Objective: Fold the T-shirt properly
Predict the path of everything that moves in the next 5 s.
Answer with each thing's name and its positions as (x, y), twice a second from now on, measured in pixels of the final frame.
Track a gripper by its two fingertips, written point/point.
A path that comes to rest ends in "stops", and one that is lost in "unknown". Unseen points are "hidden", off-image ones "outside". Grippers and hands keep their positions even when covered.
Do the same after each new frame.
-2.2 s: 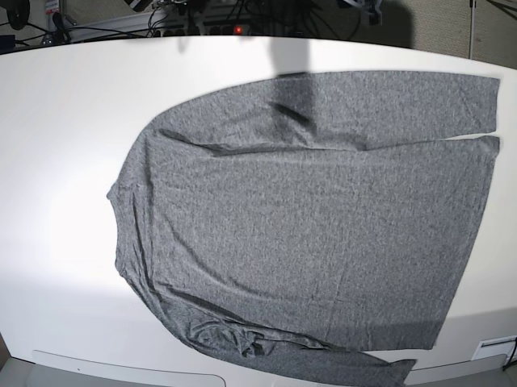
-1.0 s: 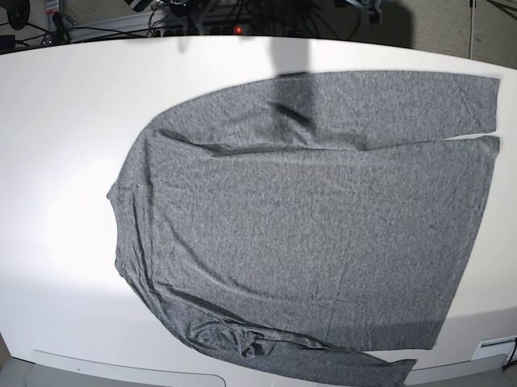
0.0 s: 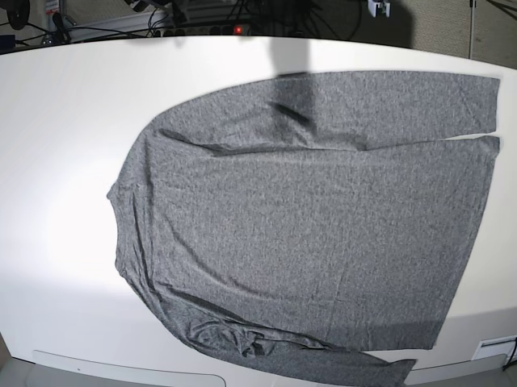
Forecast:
robot's left gripper: (352, 7)/(343, 7) outside outside (406, 6)/(394, 1) (443, 57)/(434, 47) (471, 84)/(466, 68) (471, 84)/(465, 69) (453, 83)/(449, 68) (462, 83)/(456, 69) (454, 66)/(453, 66) (448, 66)/(447, 66)
robot's right gripper: (194, 5)/(182, 9) outside outside outside (159, 11)/(147, 26) (157, 58)/(147, 74) (157, 67)/(147, 83) (157, 67)/(146, 83) (158, 67)/(147, 83) (159, 67)/(148, 83) (170, 61)/(157, 88)

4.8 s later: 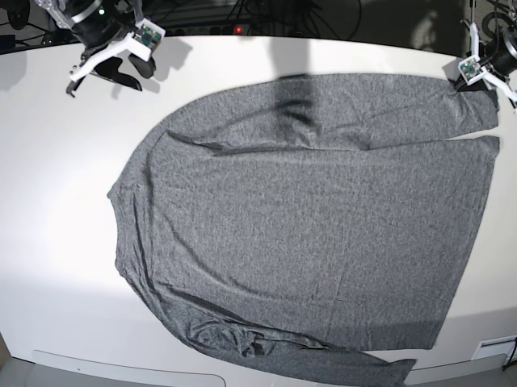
grey long-sleeved T-shirt: (306, 222) (306, 222) (306, 222) (306, 222) (306, 222) (306, 227) (306, 235) (305, 240) (305, 246) stops
robot's left gripper: (448, 66)/(448, 66) (447, 66)/(447, 66) (447, 66)/(446, 65) (447, 66)/(447, 65) (448, 66)/(447, 65) (447, 67)/(446, 67) (470, 109)/(470, 109) (476, 156)/(476, 156) (474, 201)/(473, 201) (474, 205)/(474, 205) (491, 217)/(480, 208)
robot's right gripper: (159, 68)/(149, 84) (180, 57)/(172, 83) (214, 82)/(209, 106) (190, 78)/(187, 102) (197, 85)/(195, 107) (204, 91)/(203, 92) (201, 119)/(201, 120) (197, 170)/(196, 170) (206, 214)/(206, 215) (210, 218)/(210, 219) (211, 221)/(198, 234)

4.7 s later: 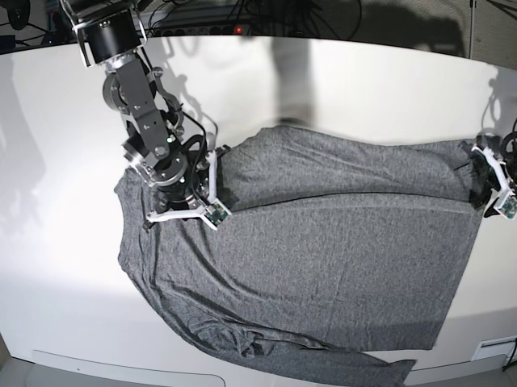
grey long-sleeved T-shirt: (305, 248) (305, 248) (305, 248) (305, 248) (305, 248) (310, 242) (317, 234) (317, 234) (318, 234) (315, 226) (307, 205)
robot's left gripper: (476, 207)/(472, 203) (507, 213)/(496, 203) (489, 152)/(481, 139) (466, 139)/(460, 125) (452, 144)/(448, 131) (469, 131)/(469, 130) (466, 124)/(466, 124) (465, 125)/(465, 124) (465, 124)/(465, 124) (457, 129)/(456, 128) (458, 104)/(458, 103)
robot's right gripper: (210, 218)/(210, 219) (207, 228)/(193, 241) (186, 178)/(173, 192) (173, 164)/(161, 178) (173, 164)/(161, 178) (171, 164)/(159, 178) (193, 134)/(179, 161) (194, 126)/(184, 154) (192, 142)/(186, 170) (182, 158)/(182, 159) (146, 123)/(146, 124)

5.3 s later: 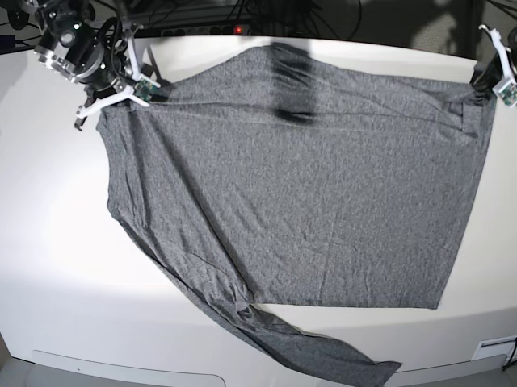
grey long-sleeved T-shirt: (302, 193) (301, 199) (299, 219) (298, 225) (297, 226) (297, 227) (296, 227) (297, 226) (298, 225) (301, 215) (302, 186)
robot's left gripper: (474, 83)/(473, 82) (484, 107)/(483, 106) (489, 151)/(488, 151) (478, 165)/(478, 165) (482, 168)/(482, 167) (458, 164)/(457, 163) (485, 181)/(477, 177) (463, 173)/(463, 173) (454, 166)/(453, 166) (457, 129)/(456, 129) (469, 88)/(469, 88)
robot's right gripper: (138, 96)/(138, 97) (135, 120)/(135, 121) (142, 152)/(141, 153) (142, 165)/(141, 166) (140, 171)/(139, 172) (137, 170)/(133, 174) (140, 199)/(128, 207) (149, 187)/(148, 187) (145, 171)/(144, 171) (155, 136)/(154, 137) (161, 83)/(160, 84)

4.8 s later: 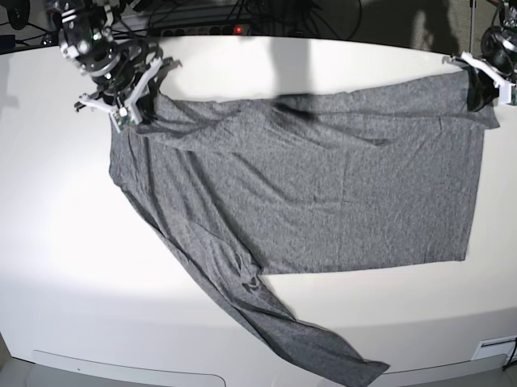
grey long-sleeved T-shirt: (305, 196) (296, 171) (285, 155) stops
robot's left gripper: (457, 100)/(457, 99) (478, 79)/(477, 79) (479, 88)/(479, 88) (494, 125)/(493, 125) (505, 195)/(495, 192) (472, 233)/(464, 231) (462, 220)/(454, 218) (465, 221)/(454, 218) (467, 221)/(456, 220) (453, 226)/(442, 224) (445, 221)/(443, 220)
robot's right gripper: (162, 103)/(161, 103) (149, 75)/(149, 76) (133, 76)/(132, 77) (131, 98)/(130, 99) (147, 149)/(125, 159) (142, 197)/(122, 204) (138, 214)/(118, 221) (138, 216)/(118, 223) (138, 216)/(118, 223) (142, 216)/(123, 223) (142, 216)/(123, 222)

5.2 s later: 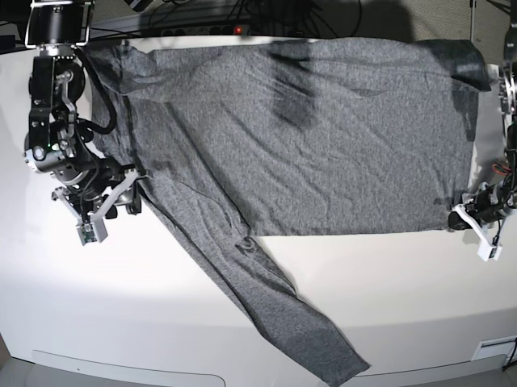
grey long-sleeved T-shirt: (285, 155) (285, 155) (285, 155) (285, 155) (292, 157) (299, 159) (299, 155) (295, 147) (290, 135) (285, 129) (284, 125)
robot's left gripper: (444, 221)/(443, 221) (439, 226)/(438, 226) (437, 225)/(436, 225) (437, 226)/(436, 225) (437, 226)/(436, 225) (472, 232)/(471, 232) (473, 225)/(472, 225) (481, 215)/(480, 215) (479, 182)/(478, 182) (475, 157)/(474, 156) (474, 145)/(473, 145)
robot's right gripper: (143, 219)/(123, 225) (154, 263)/(136, 267) (201, 276)/(185, 281) (201, 255)/(184, 262) (194, 254)/(193, 254) (206, 271)/(205, 271) (213, 255)/(212, 255) (174, 244)/(173, 245) (134, 212)/(133, 213) (108, 179)/(107, 179) (108, 162)/(107, 162)

